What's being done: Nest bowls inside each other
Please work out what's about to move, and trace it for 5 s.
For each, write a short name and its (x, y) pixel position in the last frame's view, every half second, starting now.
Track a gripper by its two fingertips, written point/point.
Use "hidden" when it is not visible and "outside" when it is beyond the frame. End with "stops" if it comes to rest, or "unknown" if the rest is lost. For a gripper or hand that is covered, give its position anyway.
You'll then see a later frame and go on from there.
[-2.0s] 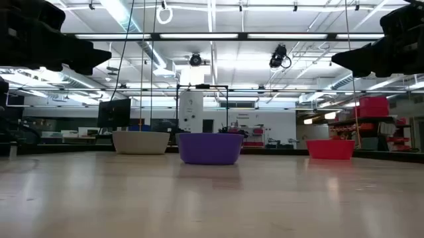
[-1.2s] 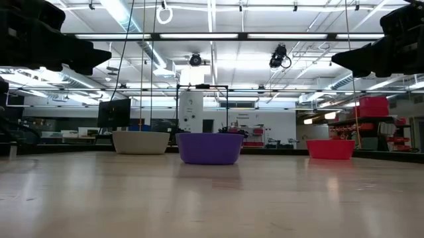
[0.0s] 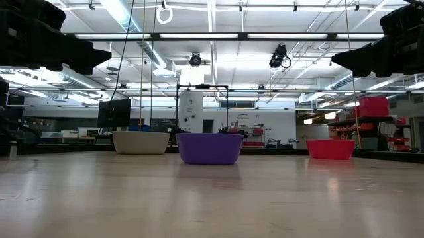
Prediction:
red bowl: (331, 149) (331, 149) (331, 149) (331, 149) (331, 149) (331, 149) (331, 149) (331, 149) (331, 149) (322, 144) (279, 119)
robot's left gripper: (109, 56)/(91, 48) (109, 56)/(91, 48) (111, 44)/(95, 30) (116, 57)/(110, 45) (116, 62)/(110, 53) (116, 63)/(110, 53) (118, 76)/(112, 68) stops
robot's right gripper: (334, 60)/(331, 61) (334, 59)/(331, 60) (335, 50)/(332, 54) (336, 69)/(332, 74) (314, 79)/(308, 89) (279, 114)/(281, 115) (307, 113)/(310, 114) (315, 131)/(321, 132) (317, 144)/(324, 145) (313, 148)/(314, 148) (267, 101)/(267, 101)

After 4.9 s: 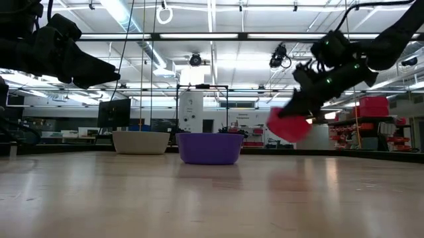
red bowl: (289, 124) (238, 99) (172, 87) (150, 94) (153, 107) (154, 113) (159, 120) hidden hidden hidden hidden
robot's right gripper: (276, 115)/(276, 115) (226, 89)/(226, 89) (162, 77)/(162, 77) (140, 82)/(140, 83) (143, 96)/(143, 96) (144, 103)/(144, 103) (148, 111)/(148, 111) (149, 112)/(150, 113) (144, 108)/(151, 115) (127, 89)/(135, 95) (160, 47)/(162, 55)

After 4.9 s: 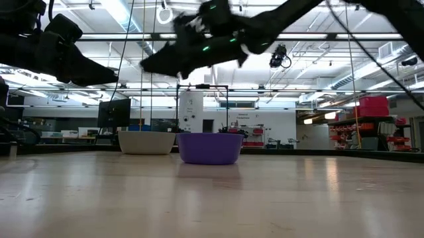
purple bowl: (210, 148) (210, 148) (210, 148) (210, 148) (210, 148) (210, 148) (201, 135) (190, 118) (175, 101) (146, 88) (143, 111)
robot's right gripper: (143, 64)/(146, 69) (212, 71)/(209, 79) (212, 80)/(211, 89) (215, 97)/(214, 103) (213, 119)/(215, 123) (219, 130)/(221, 135) (220, 144)/(222, 148) (208, 133)/(208, 133) (179, 98)/(179, 98) (159, 92)/(159, 92) (157, 115)/(157, 115)

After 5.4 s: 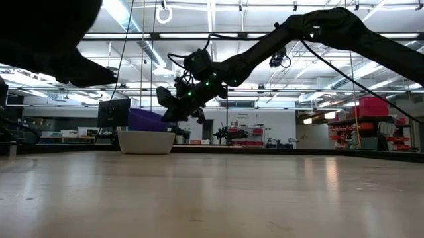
purple bowl: (149, 122) (150, 123) (150, 129) (150, 135) (150, 136) hidden hidden hidden hidden hidden hidden
robot's right gripper: (163, 121)/(163, 121) (162, 121)/(163, 121) (159, 120)/(165, 123) (155, 115)/(163, 118) (158, 120)/(165, 123) (160, 122)/(162, 123) (154, 122)/(155, 122) (125, 50)/(126, 51) (205, 49)/(205, 52) (345, 80)/(336, 98) outside

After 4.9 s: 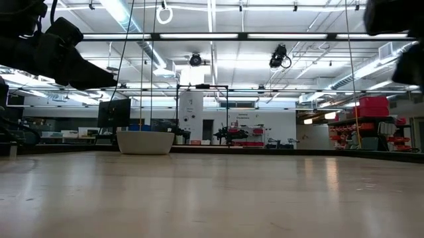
yellow bowl: hidden hidden hidden hidden (370, 118) (247, 101) (166, 89) (153, 88) (151, 96) (143, 107) (145, 117)
robot's left gripper: (116, 82)/(111, 77) (116, 82)/(111, 76) (116, 82)/(112, 76) (116, 82)/(112, 76) (116, 82)/(111, 76) (115, 83)/(111, 78) (115, 85)/(111, 81) stops
robot's right gripper: outside outside outside outside (335, 115)/(335, 115) (217, 99)/(217, 99) (174, 88)/(174, 88) (165, 93)/(165, 93) (166, 99)/(166, 99) (156, 112)/(156, 112) (160, 116)/(160, 116)

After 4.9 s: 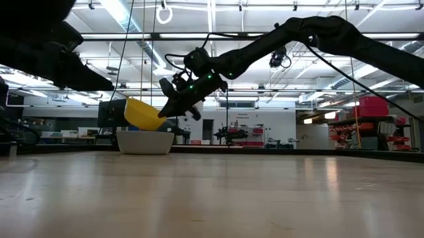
yellow bowl: (144, 116) (145, 124) (145, 132) (146, 139) stops
robot's right gripper: (158, 116)/(158, 116) (163, 121)/(163, 121) (162, 121)/(164, 122) (157, 117)/(165, 122) (129, 77)/(134, 84) outside (276, 23)/(264, 35) (325, 51)/(305, 62) (362, 35)/(341, 45) (350, 41)/(336, 46) (334, 69)/(325, 74)

